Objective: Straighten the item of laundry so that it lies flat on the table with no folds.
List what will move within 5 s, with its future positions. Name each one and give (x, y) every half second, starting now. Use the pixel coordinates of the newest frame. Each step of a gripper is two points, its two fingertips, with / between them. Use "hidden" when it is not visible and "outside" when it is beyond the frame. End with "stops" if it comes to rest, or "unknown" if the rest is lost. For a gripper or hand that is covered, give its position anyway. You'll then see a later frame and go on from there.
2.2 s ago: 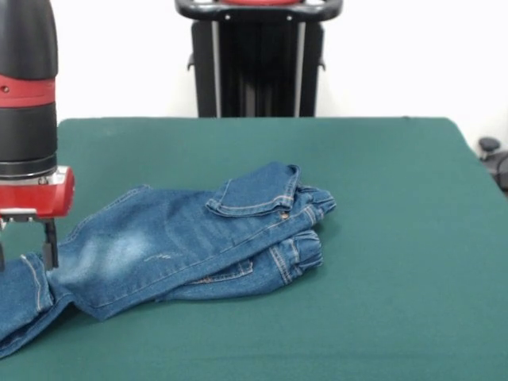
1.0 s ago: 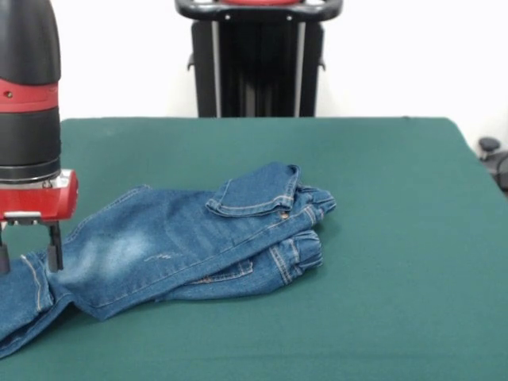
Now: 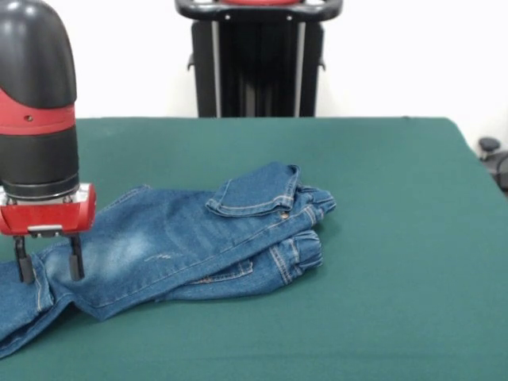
gripper: (77, 281)/(40, 284) (76, 281)/(40, 283) (91, 239)/(53, 240) (160, 203)/(124, 204) (211, 199)/(176, 198) (220, 198)/(187, 196) (228, 194)/(195, 188) (229, 189)/(206, 176) (194, 182)/(183, 168) (156, 177)/(148, 163) (195, 177)/(184, 164)

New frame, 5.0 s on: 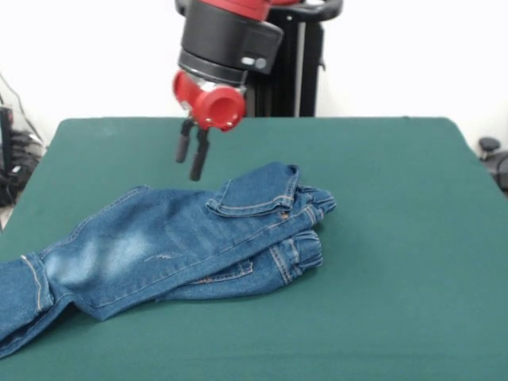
gripper: (184, 176)/(174, 163) (214, 184)/(204, 170) (209, 194)/(201, 179) (217, 202)/(210, 186) (245, 207)/(236, 191) (236, 208)/(228, 192) (211, 210)/(205, 194) (211, 212)/(205, 196) (231, 213)/(223, 197) (234, 214)/(226, 198) (220, 215)/(214, 199)

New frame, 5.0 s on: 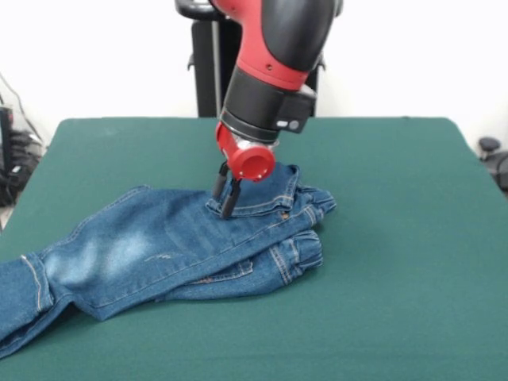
gripper: (219, 215)/(213, 199) (215, 215)/(210, 199) (222, 219)/(215, 203) (228, 217)/(222, 203) (226, 208)/(226, 208) (224, 208)/(224, 208) (231, 206)/(231, 206) (229, 177)/(229, 177) (216, 148)/(216, 148) (228, 144)/(228, 144) (265, 152)/(253, 139)

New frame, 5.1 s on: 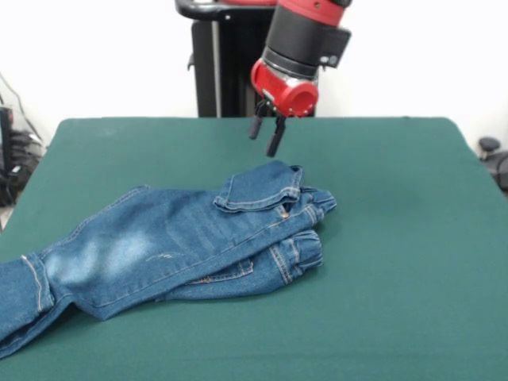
gripper: (265, 152)/(253, 139) (259, 154)/(247, 141) (243, 165)/(232, 150) (237, 183)/(226, 167) (244, 201)/(233, 185) (247, 204)/(235, 188) (248, 202)/(236, 185) (247, 201)/(235, 183) (251, 194)/(238, 177) (252, 180)/(240, 162) (249, 195)/(235, 176)

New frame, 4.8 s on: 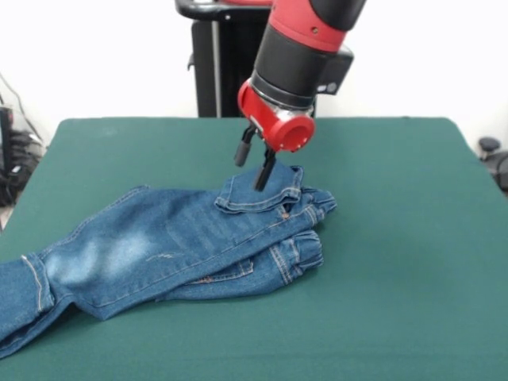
gripper: (250, 185)/(236, 167) (251, 204)/(236, 185) (259, 209)/(243, 190) (279, 209)/(262, 189) (276, 209)/(260, 189) (263, 207)/(249, 188) (259, 202)/(244, 183) (259, 202)/(244, 183) (259, 202)/(244, 183) (256, 208)/(242, 189) (254, 223)/(240, 204)

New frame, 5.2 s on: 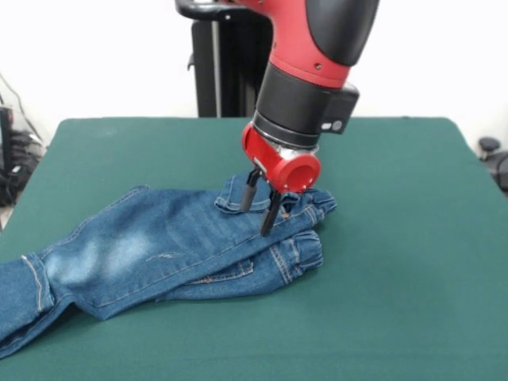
gripper: (255, 230)/(242, 211) (260, 236)/(246, 217) (263, 235)/(249, 216) (264, 211)/(251, 193) (265, 202)/(253, 186) (263, 212)/(251, 195) (253, 231)/(240, 214) (252, 236)/(239, 220) (253, 237)/(240, 221) (269, 221)/(253, 206) (280, 207)/(264, 192)

